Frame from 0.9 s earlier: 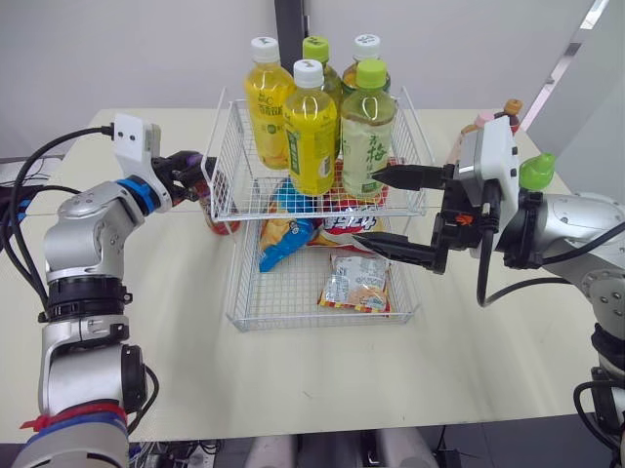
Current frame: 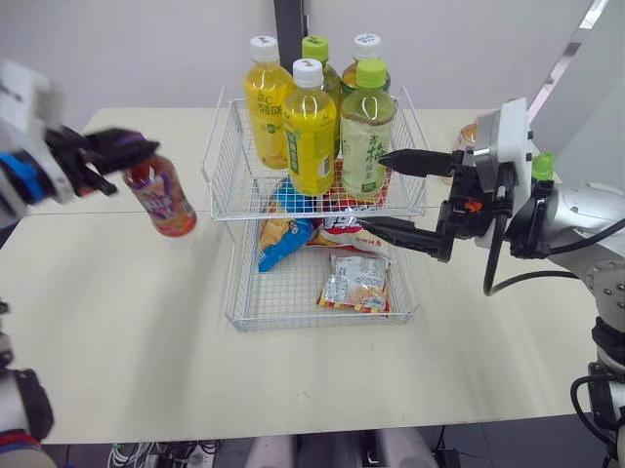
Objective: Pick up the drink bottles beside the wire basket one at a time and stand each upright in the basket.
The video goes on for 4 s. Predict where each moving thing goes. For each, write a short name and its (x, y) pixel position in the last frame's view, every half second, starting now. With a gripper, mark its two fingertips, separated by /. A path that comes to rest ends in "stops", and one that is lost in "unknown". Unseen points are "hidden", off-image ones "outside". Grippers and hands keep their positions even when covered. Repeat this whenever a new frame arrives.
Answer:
iced tea bottle with purple cap: (159, 189) (112, 83) (146, 80) (179, 77) (216, 95) (244, 129) (247, 135) stops
left gripper: (159, 145)/(141, 134) outside outside outside outside (254, 64)/(244, 53) (253, 76)/(240, 59) (216, 82)/(193, 51) (121, 78)/(84, 43)
right gripper: (377, 160)/(356, 220) (373, 175)/(356, 239) (376, 179)/(358, 248) (380, 183)/(359, 258) (382, 179)/(360, 256) (385, 170)/(361, 245) (392, 170)/(365, 243) (414, 161)/(387, 235) (481, 128)/(454, 202)

